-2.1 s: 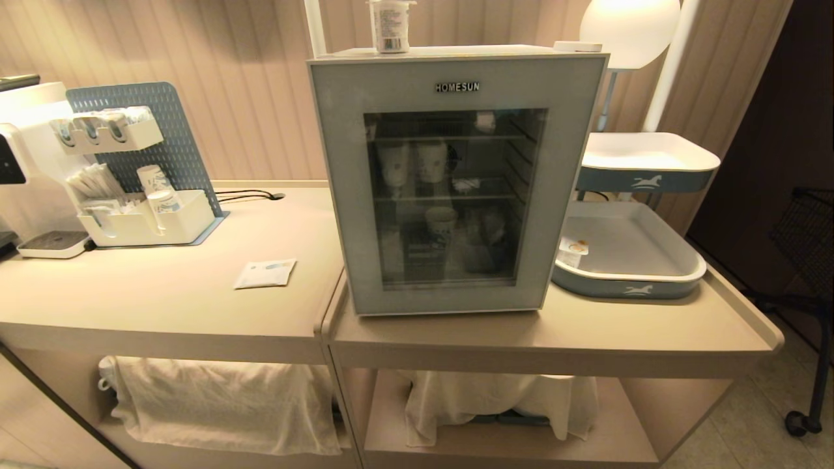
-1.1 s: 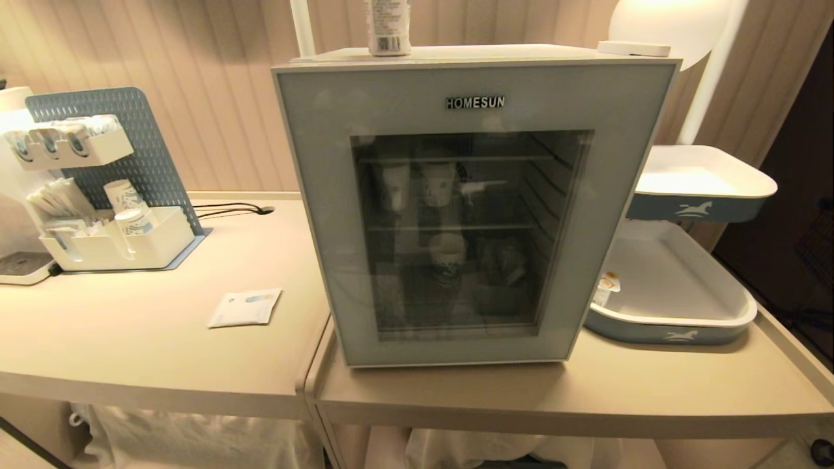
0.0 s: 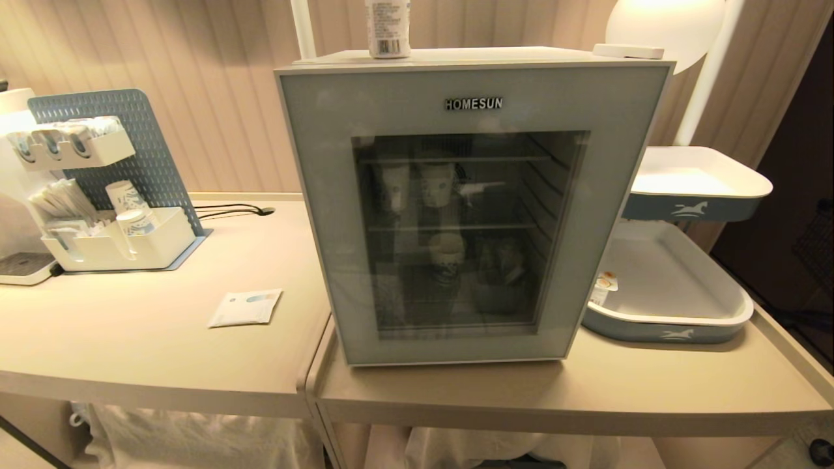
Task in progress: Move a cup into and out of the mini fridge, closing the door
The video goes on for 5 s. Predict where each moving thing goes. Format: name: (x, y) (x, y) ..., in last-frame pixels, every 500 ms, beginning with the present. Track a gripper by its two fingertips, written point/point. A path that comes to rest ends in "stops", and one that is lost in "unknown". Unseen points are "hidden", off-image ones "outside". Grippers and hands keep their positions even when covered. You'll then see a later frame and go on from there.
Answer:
glass mini fridge door: (467, 224) (467, 224) (467, 224) (467, 224) (467, 224) (467, 225) (468, 232) (473, 246) (480, 260) (485, 267) (485, 267)
robot's left gripper: outside (225, 180)/(249, 151) (293, 200)/(304, 204) (306, 220)/(318, 228) (320, 240)/(332, 251) (330, 258)/(344, 274) (327, 282)/(339, 302) (328, 308)/(332, 351) (273, 339)/(279, 387) (264, 340)/(285, 366) (284, 352)/(305, 384)

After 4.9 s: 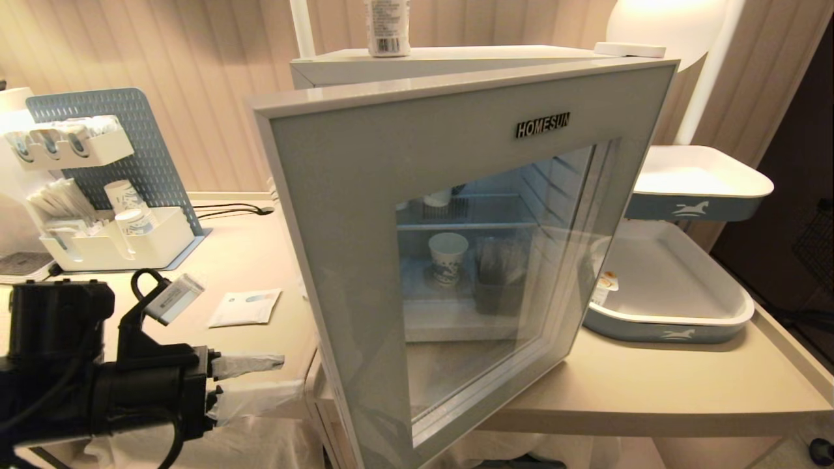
glass mini fridge door: (485, 267) (485, 267) (485, 267) (486, 269) (517, 292) (606, 312) (692, 300) (710, 294) stops
robot's left gripper: (279, 353)/(300, 382) (299, 359)/(321, 393) (311, 377)/(315, 383) (350, 370)/(351, 371) (393, 400)/(393, 402) (493, 467)/outside outside outside (338, 310)/(341, 311) (36, 323)/(39, 323) outside

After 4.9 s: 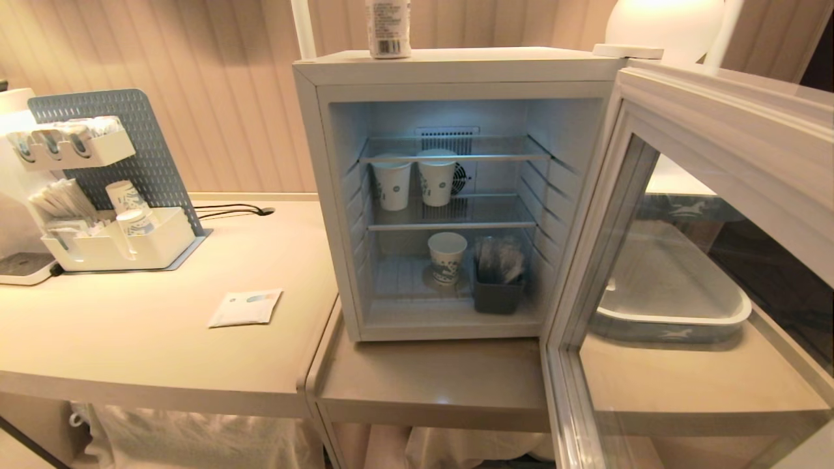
glass mini fridge door: (710, 294) (710, 294) (710, 294) (708, 293) (666, 274) (618, 246) (597, 233) (658, 231) (712, 228) (748, 232) (780, 237)
white sealed yogurt cup: (388, 23) (388, 23) (388, 23) (388, 24) (389, 25) (393, 26) (397, 28) (447, 27) (503, 25) (545, 23) (585, 22)

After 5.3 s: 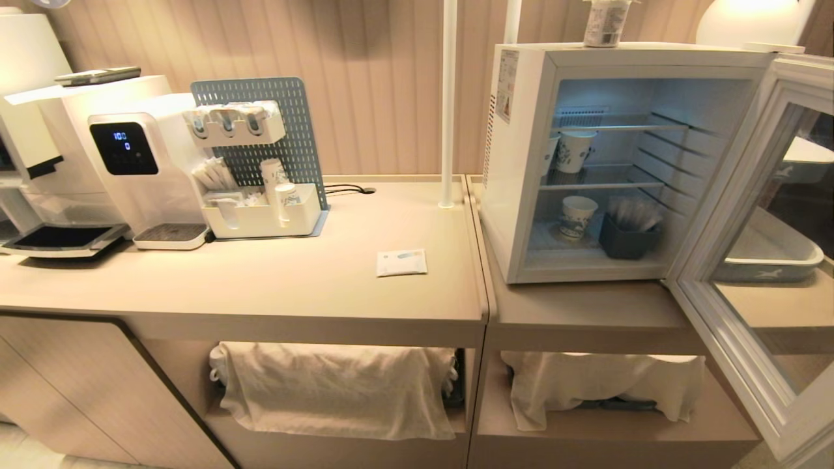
glass mini fridge door: (798, 240) (826, 268) (818, 347) (814, 352) (810, 357) stops
white sealed yogurt cup: (606, 21) (645, 21) (700, 22) (709, 22) (718, 22) (722, 22) (718, 22) (700, 20) (681, 20) (676, 20) (688, 20)
robot's right gripper: outside outside outside outside outside outside outside/(765, 15) (667, 2)/(724, 19) (640, 33)/(702, 43) (635, 40)/(677, 46) (649, 48)/(667, 51)

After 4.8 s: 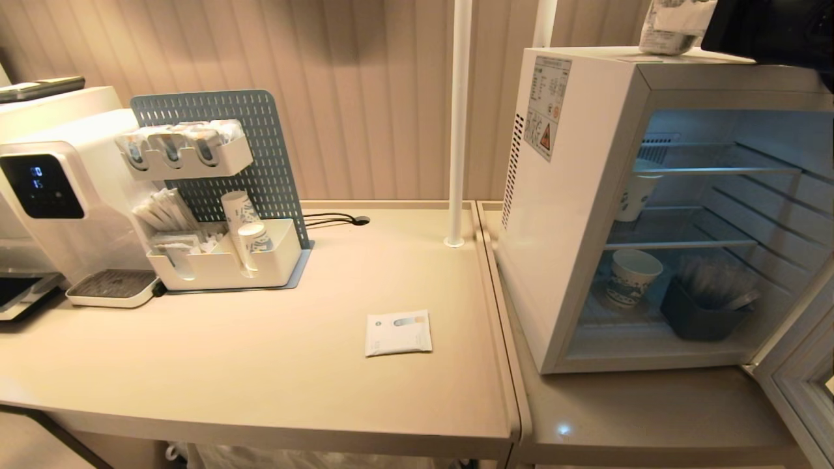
white sealed yogurt cup: (674, 20) (710, 21) (794, 71) hidden hidden hidden hidden hidden hidden hidden hidden
robot's right gripper: (646, 47)/(665, 49) (669, 43)/(686, 46) (786, 77)/(807, 80) outside outside outside outside outside outside outside outside

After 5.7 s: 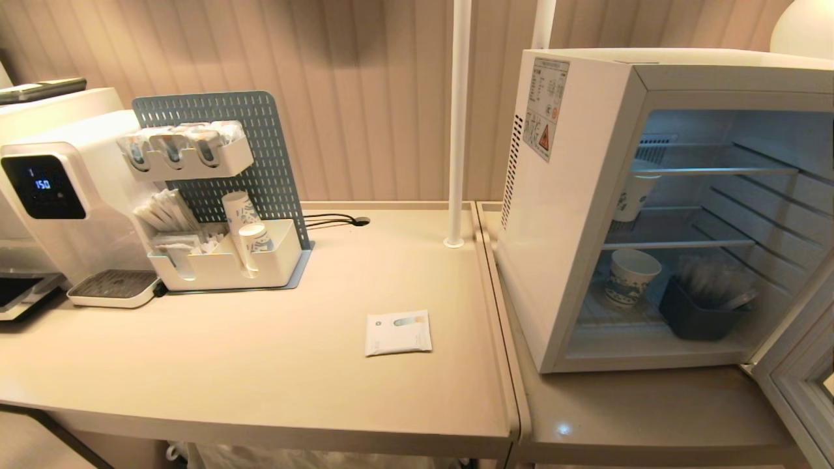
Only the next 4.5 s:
glass mini fridge door: (808, 360) (809, 363) (813, 380) stops
white sealed yogurt cup: hidden hidden hidden hidden (795, 276) (734, 225) (713, 225) (707, 223) stops
robot's right gripper: outside outside outside outside (772, 282)/(796, 281) (717, 228)/(738, 230) (697, 237)/(717, 239) (683, 239)/(702, 242) (676, 240)/(714, 245) (678, 235)/(737, 243)

